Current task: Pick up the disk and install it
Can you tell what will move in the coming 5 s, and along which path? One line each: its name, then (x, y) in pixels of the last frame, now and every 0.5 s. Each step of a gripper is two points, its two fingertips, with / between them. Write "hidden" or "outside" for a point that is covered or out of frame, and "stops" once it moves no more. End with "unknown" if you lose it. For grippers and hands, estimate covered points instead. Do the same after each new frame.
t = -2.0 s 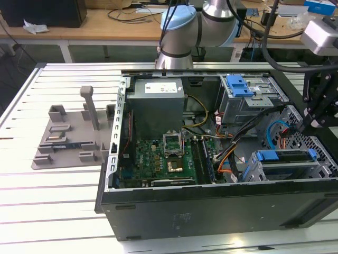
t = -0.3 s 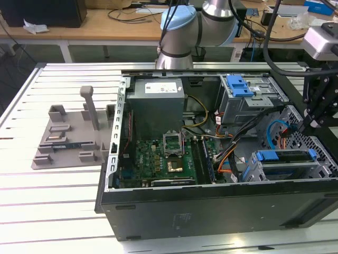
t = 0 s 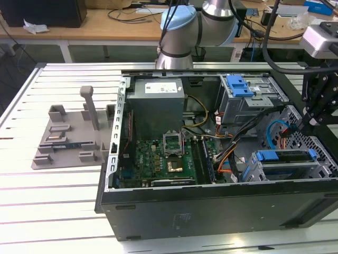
multicolored SATA power cable: (283, 138) (283, 138) (283, 138) (283, 138) (283, 138) (283, 138) (283, 138) (284, 140) (287, 143) stops
black robot gripper: (286, 131)/(288, 134) (286, 130)/(288, 133) (286, 130)/(288, 133) (288, 127)/(293, 133) (290, 124)/(298, 133) (292, 121)/(301, 133) (290, 123)/(298, 134) (290, 132)/(297, 141) (292, 147)/(295, 152) stops

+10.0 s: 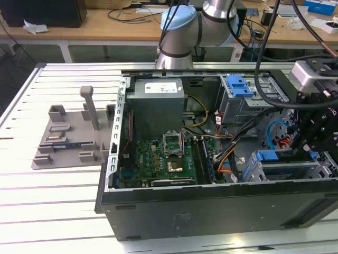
black robot gripper: (289, 151)/(291, 155) (292, 146)/(294, 150) (296, 141)/(298, 145) (299, 136)/(301, 140) (301, 131)/(304, 135) (297, 129)/(301, 135) (293, 127)/(298, 135) (289, 125)/(295, 135) (286, 125)/(293, 136) (286, 129)/(291, 139) (286, 133)/(290, 141)

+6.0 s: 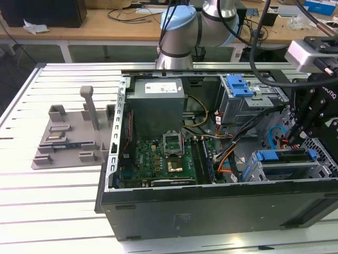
black robot gripper: (285, 142)/(288, 146) (285, 143)/(287, 147) (284, 145)/(286, 149) (283, 147)/(285, 151) (283, 148)/(285, 152) (283, 148)/(285, 152) (283, 148)/(285, 152) (283, 149)/(286, 152) (283, 150)/(285, 153) stops

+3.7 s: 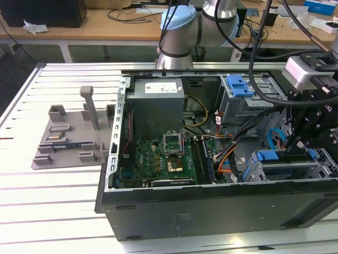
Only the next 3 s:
black robot gripper: (284, 149)/(286, 152) (283, 150)/(285, 154) (283, 151)/(285, 155) (284, 152)/(286, 156) (286, 146)/(289, 150) (289, 140)/(292, 144) (292, 134)/(295, 139)

